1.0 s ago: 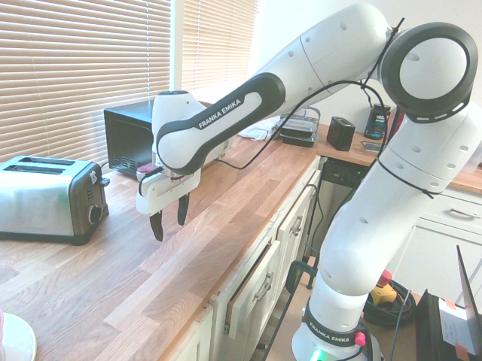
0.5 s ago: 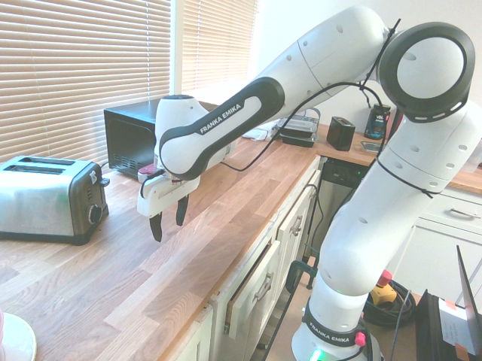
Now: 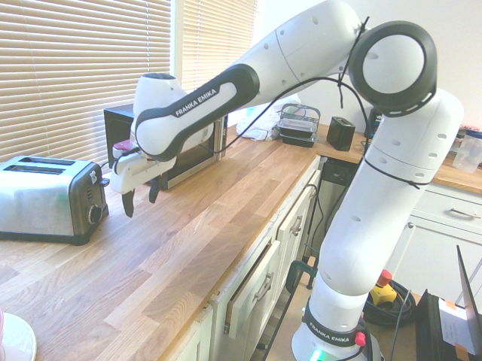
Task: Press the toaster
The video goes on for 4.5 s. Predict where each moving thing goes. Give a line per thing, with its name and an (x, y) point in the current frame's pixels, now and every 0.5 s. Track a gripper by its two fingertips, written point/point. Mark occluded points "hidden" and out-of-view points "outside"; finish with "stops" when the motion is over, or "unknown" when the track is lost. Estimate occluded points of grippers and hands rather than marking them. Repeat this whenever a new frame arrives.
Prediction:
black toaster lever: (105, 182) (105, 182) (105, 182) (105, 182) (105, 182) (105, 182) (105, 182) (105, 182) (105, 184) (105, 195)
robot gripper: (130, 217)/(152, 202) (110, 196)/(133, 184) (94, 180)/(120, 171) (102, 180)/(127, 170) (106, 181)/(124, 173) (106, 177)/(115, 174) (102, 175)/(106, 173) (104, 179)/(107, 178) (105, 183)/(108, 181) (108, 193)/(110, 192)

